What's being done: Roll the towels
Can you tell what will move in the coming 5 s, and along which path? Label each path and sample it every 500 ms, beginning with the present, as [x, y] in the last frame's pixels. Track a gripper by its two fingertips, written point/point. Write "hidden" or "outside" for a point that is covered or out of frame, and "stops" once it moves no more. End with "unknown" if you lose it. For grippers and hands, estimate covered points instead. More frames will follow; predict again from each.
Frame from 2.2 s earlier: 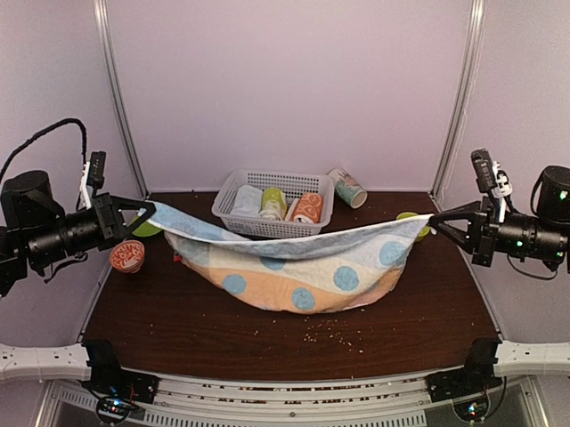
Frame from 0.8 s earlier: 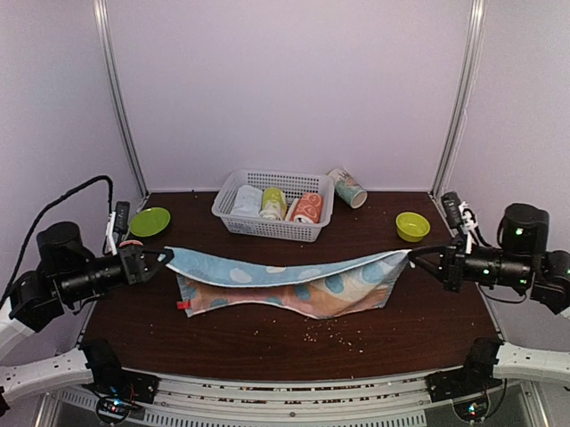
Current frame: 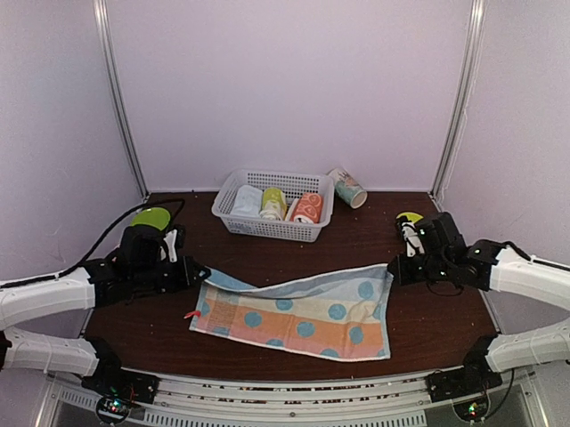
blue polka-dot towel: [293, 314] [294, 291] [292, 296] [292, 300] stops
robot's left gripper: [209, 273]/[209, 273] [199, 258]/[200, 257] [197, 264]/[198, 264] [199, 282]/[199, 282] [201, 291]/[201, 290] [202, 306]/[202, 306] [206, 316]/[206, 316] [204, 295]/[204, 295] [201, 289]/[202, 289] [199, 275]/[200, 275] [200, 299]/[200, 299]
robot's right gripper: [389, 267]/[389, 267] [383, 237]/[383, 237] [378, 259]/[378, 259] [381, 275]/[381, 275] [382, 279]/[382, 279] [384, 290]/[384, 290] [384, 295]/[384, 295] [383, 294]/[383, 294] [381, 293]/[381, 293] [378, 273]/[378, 273] [381, 290]/[381, 290]

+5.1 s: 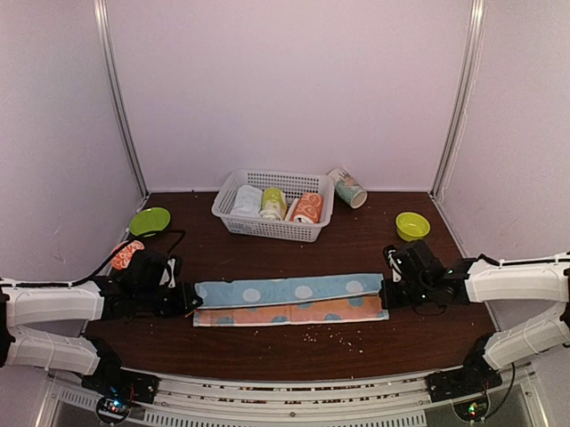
robot's left gripper: [200, 301]/[200, 301] [202, 303]/[202, 302] [201, 305]/[202, 305] [201, 308]/[201, 308] [199, 313]/[204, 312] [185, 298]/[205, 293] [198, 290]/[212, 288] [214, 288]/[226, 287] [208, 292]/[220, 292] [205, 314]/[208, 314] [209, 315]/[210, 315]
robot's right gripper: [381, 293]/[381, 293] [382, 293]/[382, 293] [384, 304]/[384, 304] [384, 311]/[384, 311] [374, 329]/[387, 325] [371, 299]/[392, 296] [377, 309]/[388, 310] [356, 332]/[362, 330] [361, 294]/[374, 291] [370, 298]/[380, 297] [375, 288]/[384, 287]

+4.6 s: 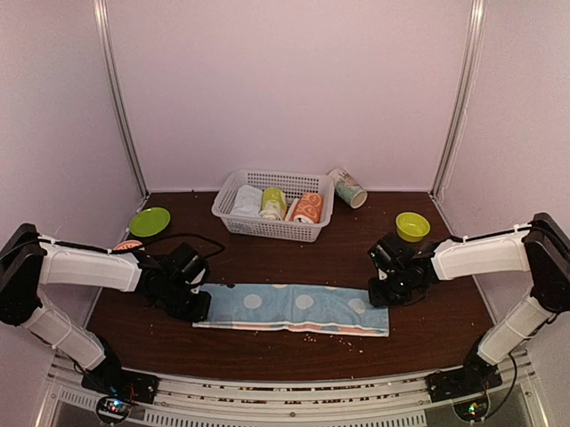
blue polka-dot towel: [291, 308] [296, 302] [297, 301] [297, 300] [297, 300] [298, 300] [298, 300] [299, 300] [301, 301] [315, 301] [307, 300]
robot's left gripper: [205, 317]/[205, 317] [210, 315]/[211, 315] [204, 317]/[220, 319] [221, 275]/[229, 276] [217, 293]/[217, 293] [217, 289]/[220, 289] [215, 286]/[223, 285] [207, 273]/[214, 273] [203, 272]/[210, 271] [200, 275]/[208, 275] [202, 279]/[209, 279]
robot's right gripper: [372, 299]/[381, 298] [375, 286]/[384, 285] [371, 278]/[391, 277] [370, 275]/[384, 277] [371, 299]/[383, 300] [376, 301]/[392, 303] [389, 294]/[406, 300] [390, 303]/[398, 306] [395, 308]/[395, 309] [414, 278]/[414, 278] [392, 264]/[392, 264]

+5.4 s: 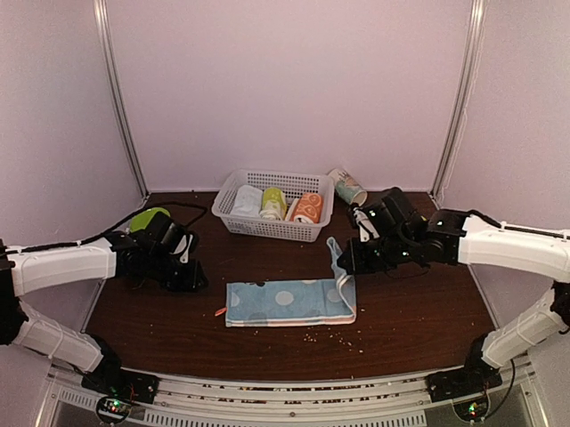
blue polka-dot towel: [295, 300] [287, 302] [282, 302] [277, 302] [276, 304] [271, 307] [271, 307] [271, 307] [271, 307] [271, 306] [266, 303]
robot's left gripper: [200, 285]/[208, 284] [197, 293]/[204, 293] [197, 295]/[205, 295] [196, 297]/[204, 297] [196, 300]/[203, 299] [195, 301]/[203, 300] [202, 297]/[218, 297] [223, 287]/[239, 288] [224, 293]/[237, 294] [231, 294]/[231, 294] [226, 279]/[226, 279]
robot's right gripper: [340, 262]/[341, 262] [288, 274]/[289, 274] [273, 284]/[273, 284] [257, 280]/[257, 280] [248, 293]/[248, 293] [229, 305]/[238, 304] [271, 282]/[288, 281] [298, 290]/[312, 290] [306, 289]/[321, 290] [307, 290]/[323, 292] [310, 292]/[326, 295]

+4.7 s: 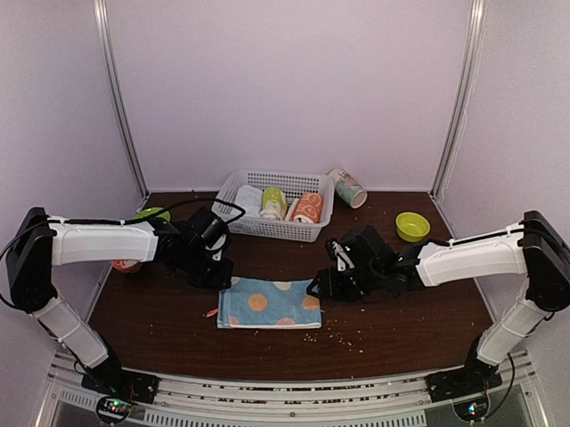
blue polka-dot towel: [269, 304] [263, 302] [257, 302] [258, 303] [280, 308] [294, 311] [293, 311] stops
robot's left gripper: [228, 285]/[229, 285] [221, 281]/[221, 281] [213, 286]/[213, 286] [211, 289]/[211, 289] [234, 302]/[234, 302] [243, 300]/[243, 300] [230, 303]/[248, 306] [252, 294]/[264, 296] [260, 335]/[260, 336] [261, 341]/[262, 341] [254, 321]/[269, 328]
robot's right gripper: [308, 291]/[323, 292] [310, 294]/[326, 296] [300, 305]/[312, 309] [301, 310]/[301, 310] [333, 303]/[333, 303] [343, 311]/[350, 310] [336, 303]/[352, 302] [323, 305]/[334, 303] [318, 293]/[328, 293] [318, 286]/[329, 289] [318, 275]/[334, 279]

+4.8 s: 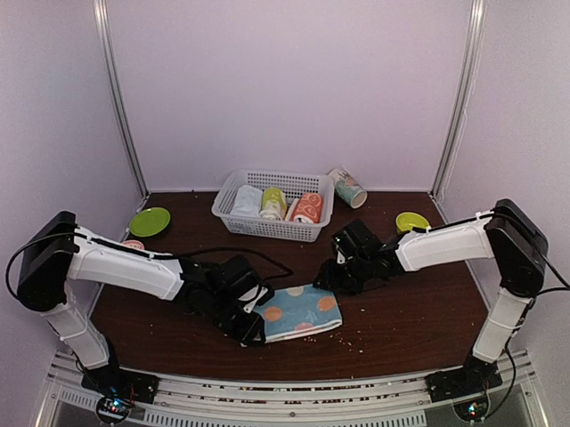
blue polka-dot towel: [289, 313] [287, 314] [286, 312] [284, 312] [284, 312] [297, 311] [310, 310] [307, 311] [304, 312] [301, 312] [299, 312]
robot's left gripper: [253, 337]/[264, 342] [252, 292]/[256, 293] [244, 305]/[244, 305] [237, 301]/[248, 304] [234, 298]/[248, 302] [239, 305]/[252, 310] [255, 302]/[267, 306] [261, 307]/[273, 311] [262, 315]/[273, 318] [267, 308]/[277, 311] [302, 276]/[312, 277]
robot's right gripper: [315, 283]/[330, 287] [315, 285]/[327, 287] [326, 323]/[335, 323] [332, 302]/[346, 304] [326, 309]/[336, 314] [340, 312]/[341, 312] [352, 298]/[353, 298] [337, 309]/[338, 309] [318, 314]/[324, 312] [313, 323]/[321, 322] [313, 322]/[321, 321]

